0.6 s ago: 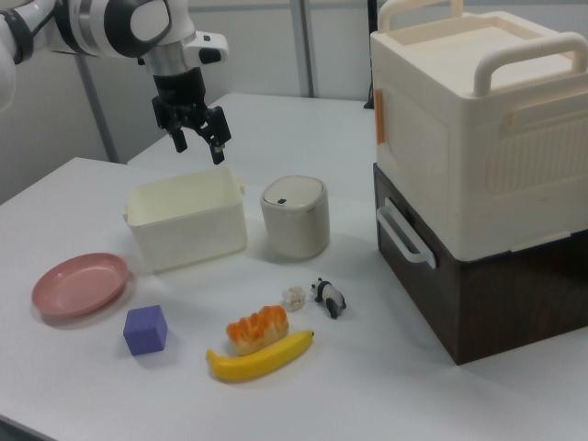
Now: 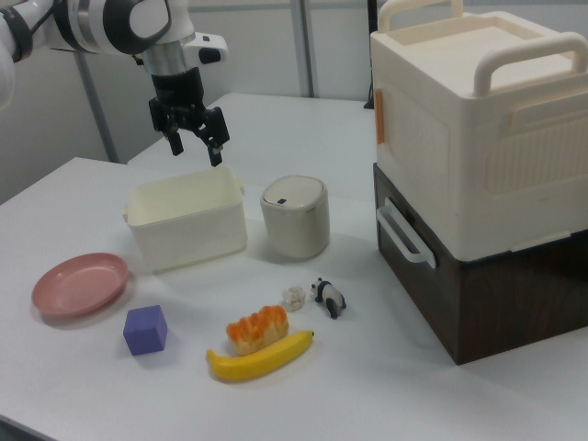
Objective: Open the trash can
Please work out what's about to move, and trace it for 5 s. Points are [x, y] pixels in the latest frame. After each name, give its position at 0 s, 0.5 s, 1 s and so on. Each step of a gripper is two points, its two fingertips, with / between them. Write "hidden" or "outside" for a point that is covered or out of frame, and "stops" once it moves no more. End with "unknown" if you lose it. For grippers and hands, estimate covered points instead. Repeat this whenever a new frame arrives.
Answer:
gripper: [217, 164]/[182, 154] [217, 163]/[182, 154] [218, 163]/[182, 154] [220, 164]/[184, 155] [210, 168]/[198, 165] [204, 167]/[204, 167] [205, 167]/[205, 167] [207, 167]/[206, 166] [246, 186]/[246, 186] [271, 188]/[270, 188] [285, 194]/[285, 194]

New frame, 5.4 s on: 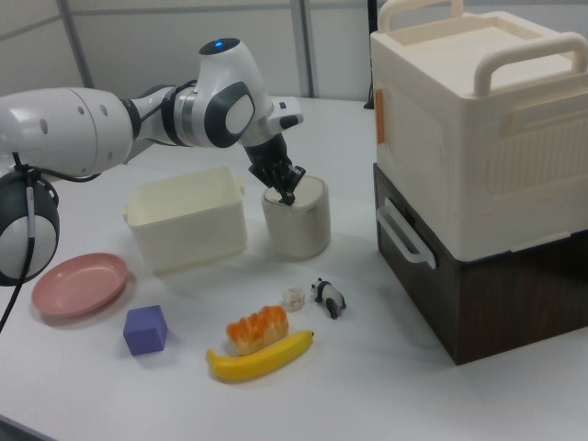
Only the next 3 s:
small cream trash can: [297, 217] [298, 216] [298, 208] stops
gripper: [292, 201]/[291, 201] [291, 194]/[291, 194] [279, 157]/[279, 157] [247, 158]/[247, 158] [224, 164]/[223, 164] [227, 157]/[196, 150] [216, 146]/[179, 138]

